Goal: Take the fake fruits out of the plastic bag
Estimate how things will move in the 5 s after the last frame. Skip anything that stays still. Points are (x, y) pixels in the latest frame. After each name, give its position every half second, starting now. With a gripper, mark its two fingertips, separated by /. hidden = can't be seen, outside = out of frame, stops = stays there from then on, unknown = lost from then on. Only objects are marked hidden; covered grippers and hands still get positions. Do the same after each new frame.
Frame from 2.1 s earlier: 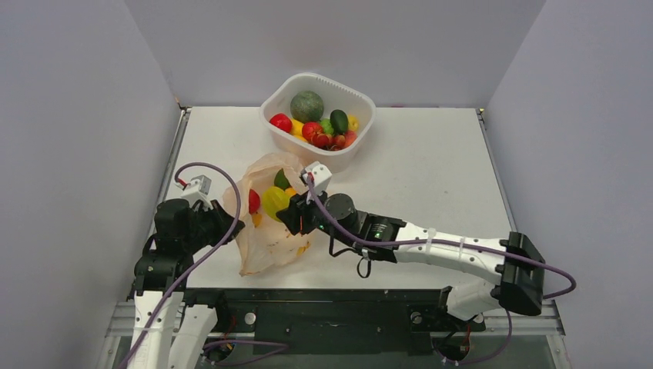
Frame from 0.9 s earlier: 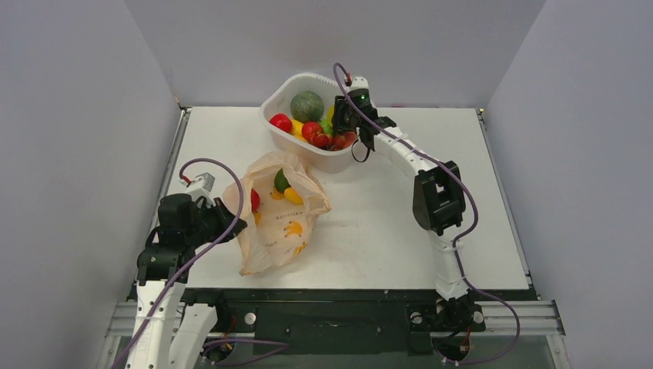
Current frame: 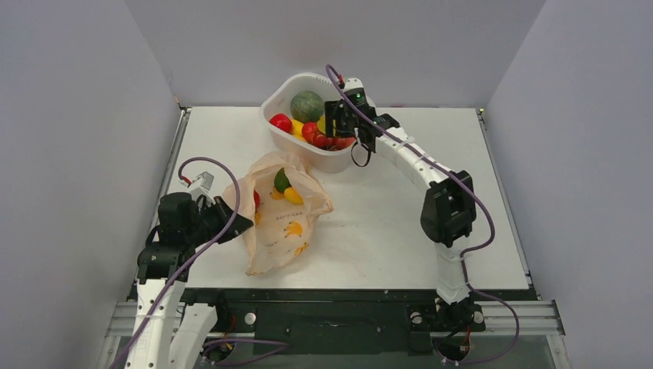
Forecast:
translucent peach plastic bag: (280, 213) (299, 211) (301, 215) (302, 217) (302, 214) (303, 211) (302, 207) (301, 206) (301, 208) (301, 211) (301, 214)
orange-yellow mango: (293, 195) (304, 195) (303, 195) (303, 195) (306, 194) hidden hidden hidden hidden (309, 211) (302, 222)
robot's left gripper: (251, 221)/(252, 221) (273, 224)/(274, 224) (278, 233)/(279, 233) (281, 238)/(282, 238) (281, 243)/(282, 242) (286, 247)/(288, 246) (282, 245)/(283, 244) (276, 248)/(277, 247) (268, 245)/(269, 245) stops
robot's right gripper: (326, 130)/(346, 128) (311, 171)/(329, 162) (302, 224)/(313, 221) (295, 206)/(310, 210) (300, 190)/(315, 200) (303, 183)/(317, 196) (305, 176)/(315, 188) (305, 178)/(314, 187) (305, 184)/(314, 193) (304, 195)/(314, 202) (298, 222)/(308, 223)

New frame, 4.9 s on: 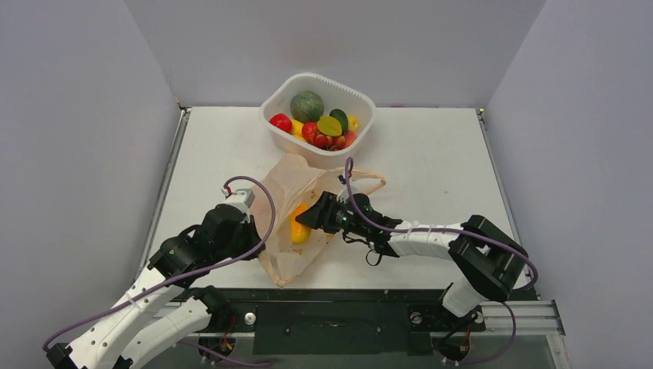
orange-yellow mango: (300, 223) (317, 212) (337, 146) (326, 129) (311, 117) (302, 118) stops
robot's left gripper: (263, 245)/(264, 245) (263, 245)/(264, 245) (261, 244)/(263, 244) (261, 244)/(263, 244) (262, 245)/(264, 245) (262, 245)/(264, 245) (262, 245)/(263, 245) (260, 244)/(262, 244) (262, 245)/(264, 245) (270, 245)/(271, 245) (294, 233)/(295, 232)
robot's right gripper: (297, 219)/(307, 221) (314, 211)/(326, 205) (334, 144)/(350, 142) (321, 125)/(336, 125) (309, 111)/(323, 112) (301, 108)/(318, 110) (303, 116)/(326, 116) (329, 125)/(355, 125) (307, 219)/(322, 214) (289, 208)/(303, 207) (269, 207)/(286, 206)

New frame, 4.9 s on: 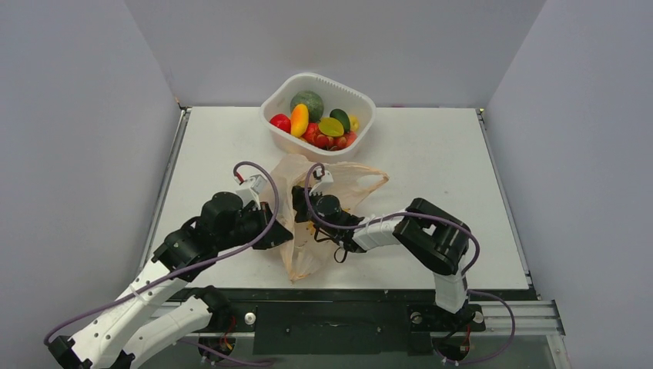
translucent peach plastic bag: (311, 212) (316, 208) (319, 209) (316, 213) (307, 218) (298, 220) stops
red apple: hidden hidden hidden hidden (298, 206) (307, 202) (320, 174) (333, 119) (346, 102) hidden hidden
robot's left gripper: (291, 234)/(293, 234) (315, 224)/(316, 224) (324, 228)/(325, 228) (314, 231)/(315, 231) (279, 243)/(281, 243) (264, 247)/(265, 247) stops
robot's right gripper: (271, 204)/(287, 202) (263, 224)/(282, 219) (261, 226)/(281, 220) (267, 218)/(281, 216) (286, 211)/(302, 208) (303, 211)/(321, 206) (313, 178)/(332, 173) (328, 118)/(348, 119) (339, 101)/(359, 103) (346, 110)/(365, 111) (341, 106)/(368, 106)

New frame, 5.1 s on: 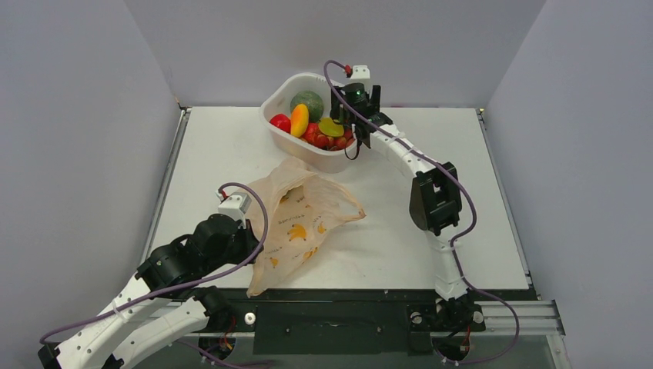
translucent peach plastic bag: (297, 220) (297, 220) (296, 218) (305, 216) (301, 217) (302, 213) (318, 211) (325, 218) (321, 219) (310, 216) (310, 214)
robot's left gripper: (261, 245)/(263, 246) (261, 246)/(263, 246) (273, 241)/(275, 241) (282, 240)/(283, 240) (274, 246)/(276, 246) (276, 247)/(278, 247) (290, 243)/(291, 243) (293, 244)/(295, 244) (272, 229)/(283, 229) (255, 185)/(265, 182) (281, 179)/(285, 178)
robot's right gripper: (339, 108)/(367, 107) (341, 128)/(370, 128) (313, 206)/(335, 199) (298, 208)/(314, 206) (277, 193)/(294, 194) (280, 183)/(296, 188) (352, 168)/(371, 179) (317, 202)/(336, 208) (303, 203)/(321, 208) (297, 193)/(314, 199) (289, 187)/(308, 193)

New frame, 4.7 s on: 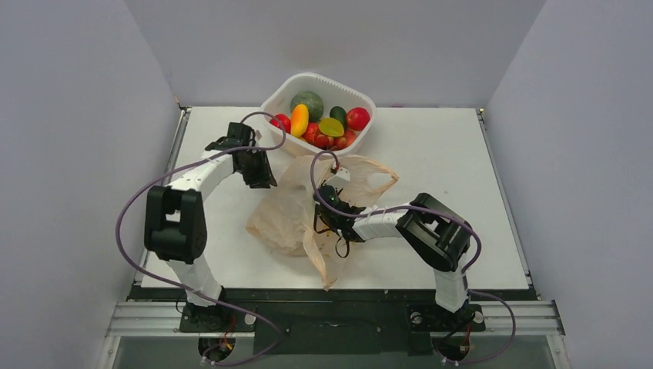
translucent peach plastic bag: (310, 215) (309, 213) (314, 211) (317, 208) (336, 215) (349, 223) (309, 234) (299, 232) (299, 228) stops
green and orange mango: hidden hidden hidden (324, 201) (344, 201) (354, 198) (319, 191) (334, 163) (347, 127) (343, 114) (327, 118)
robot's left gripper: (270, 186)/(276, 183) (293, 184)/(296, 183) (292, 197)/(299, 194) (252, 189)/(270, 184) (247, 223)/(265, 218) (266, 227)/(280, 227) (295, 215)/(309, 214) (282, 216)/(301, 213) (243, 192)/(267, 189) (225, 228)/(251, 224) (226, 232)/(251, 228)
robot's right gripper: (293, 190)/(311, 196) (294, 189)/(314, 194) (301, 186)/(316, 190) (308, 186)/(326, 188) (338, 200)/(357, 197) (333, 195)/(351, 192) (296, 183)/(312, 181) (318, 159)/(338, 156) (340, 104)/(360, 105) (328, 101)/(345, 102) (317, 108)/(335, 108)

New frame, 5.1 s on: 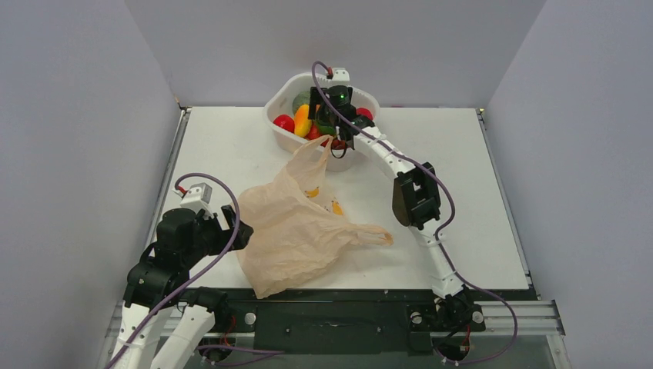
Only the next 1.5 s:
robot's left gripper: (226, 232)/(251, 228) (227, 232)/(252, 229) (226, 231)/(251, 228) (190, 207)/(218, 209)
robot's right gripper: (310, 108)/(332, 107) (309, 110)/(336, 109) (363, 121)/(396, 123) (425, 153)/(462, 159)

